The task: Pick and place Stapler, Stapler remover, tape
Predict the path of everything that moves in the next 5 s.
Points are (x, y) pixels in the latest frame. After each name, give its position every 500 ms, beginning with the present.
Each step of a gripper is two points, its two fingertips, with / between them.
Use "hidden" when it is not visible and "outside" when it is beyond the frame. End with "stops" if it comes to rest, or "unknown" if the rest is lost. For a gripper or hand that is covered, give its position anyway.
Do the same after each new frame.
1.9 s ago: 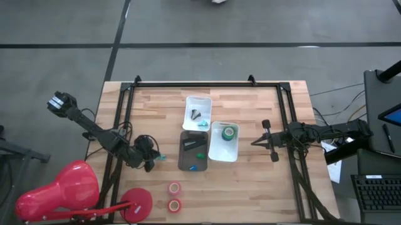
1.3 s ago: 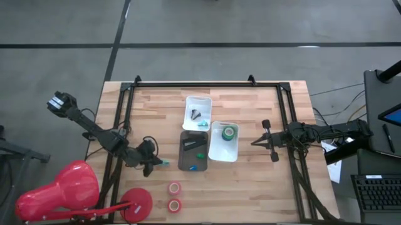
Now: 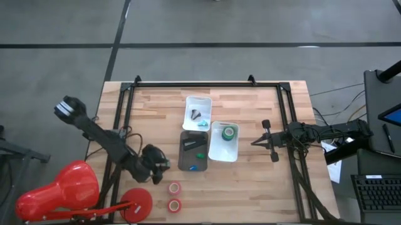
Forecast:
teal staple remover: (164, 161) (164, 160) (166, 160) (166, 160) (166, 160) (166, 159) (163, 148) (168, 121) (194, 113) (194, 118) (193, 122)
robot's left gripper: (168, 162)/(170, 168) (163, 163)/(166, 169) (165, 164)/(167, 168) (167, 161)/(169, 165) (167, 158)/(169, 162) (167, 159)/(167, 159) (163, 146)/(163, 146) (167, 119)/(167, 119) (189, 108)/(189, 108) (195, 114)/(195, 115) (198, 120)/(200, 123)

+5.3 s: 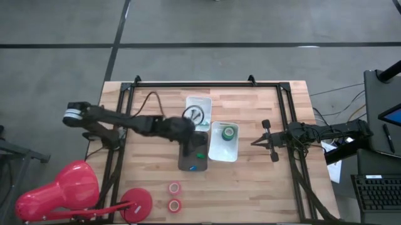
pink tape roll: (174, 187) (174, 187) (174, 187) (174, 187) (174, 187) (173, 187) (177, 186) (202, 154) (218, 142) (223, 146) (222, 147)
robot's left gripper: (200, 137)/(202, 141) (188, 178)/(188, 182) (172, 183)/(174, 187) (173, 183)/(175, 188) (172, 182)/(174, 187) (172, 183)/(173, 185) (177, 182)/(177, 184) (196, 145)/(198, 148) (215, 135)/(216, 137) (222, 139)/(223, 141) (220, 142)/(221, 144)

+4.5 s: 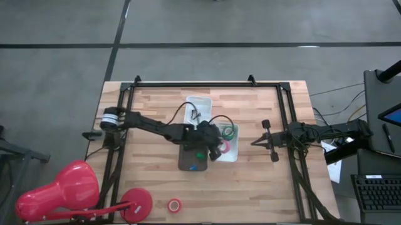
red tape roll: (174, 205) (174, 205) (174, 205) (174, 205) (174, 205) (174, 205) (175, 204) (177, 203) (200, 165) (214, 144) (217, 140)
robot's left gripper: (221, 139)/(222, 141) (220, 142)/(221, 144) (219, 141)/(221, 146) (206, 155)/(207, 161) (184, 196)/(184, 203) (173, 199)/(175, 205) (174, 197)/(175, 203) (178, 198)/(178, 200) (199, 163)/(200, 165) (213, 134)/(214, 136) (217, 138)/(219, 141)

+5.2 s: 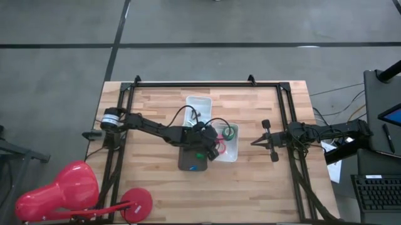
robot's left gripper: (217, 138)/(219, 141) (219, 146)/(220, 147) (208, 158)/(208, 158) (179, 136)/(179, 137) (167, 131)/(167, 131) (163, 131)/(162, 132) stops

